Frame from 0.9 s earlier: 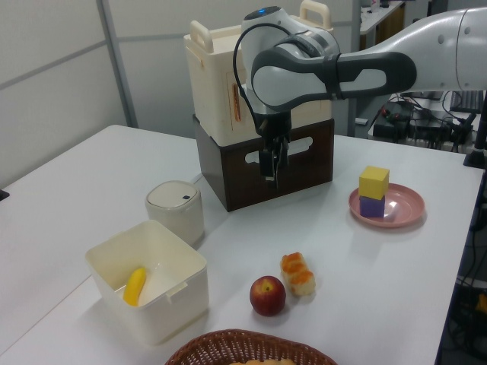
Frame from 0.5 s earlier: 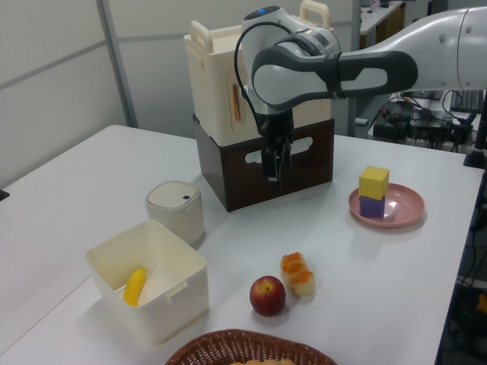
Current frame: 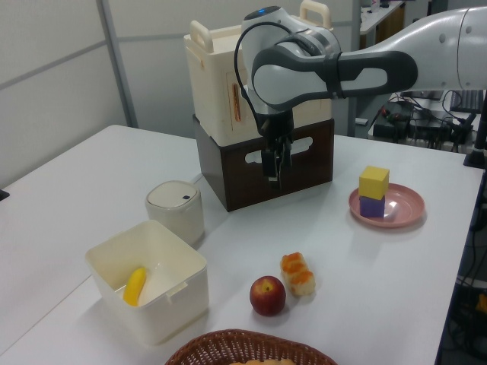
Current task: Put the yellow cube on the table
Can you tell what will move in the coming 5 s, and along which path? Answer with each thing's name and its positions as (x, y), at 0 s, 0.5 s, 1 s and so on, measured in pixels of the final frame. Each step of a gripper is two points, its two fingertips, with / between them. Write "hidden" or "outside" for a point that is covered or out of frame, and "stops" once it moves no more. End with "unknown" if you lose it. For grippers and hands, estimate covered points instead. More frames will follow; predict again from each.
yellow cube: (374, 182) (374, 182) (374, 182) (374, 182) (374, 182) (374, 182) (374, 182) (374, 182) (373, 183) (367, 179) (340, 187)
gripper: (287, 166)/(276, 188) (292, 170)/(282, 191) (293, 171)/(283, 192) (294, 170)/(284, 192) (313, 148)/(301, 167) (354, 133)/(342, 149) (385, 146)/(374, 161) (380, 161)/(371, 177) (381, 168)/(373, 184) (375, 170)/(370, 179) (347, 172)/(342, 181)

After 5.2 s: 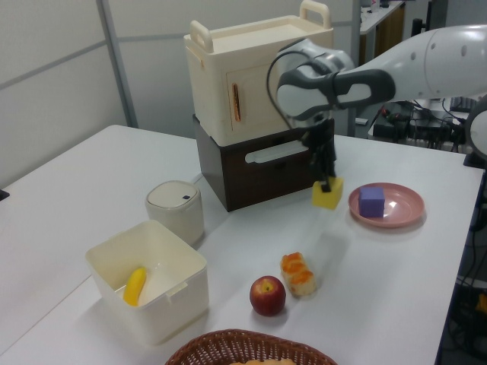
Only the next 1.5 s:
yellow cube: (327, 193) (287, 226) (278, 236) (275, 239)
gripper: (334, 181)/(328, 191) (293, 214)/(286, 226) (286, 213)/(274, 234) (292, 153)/(278, 173)

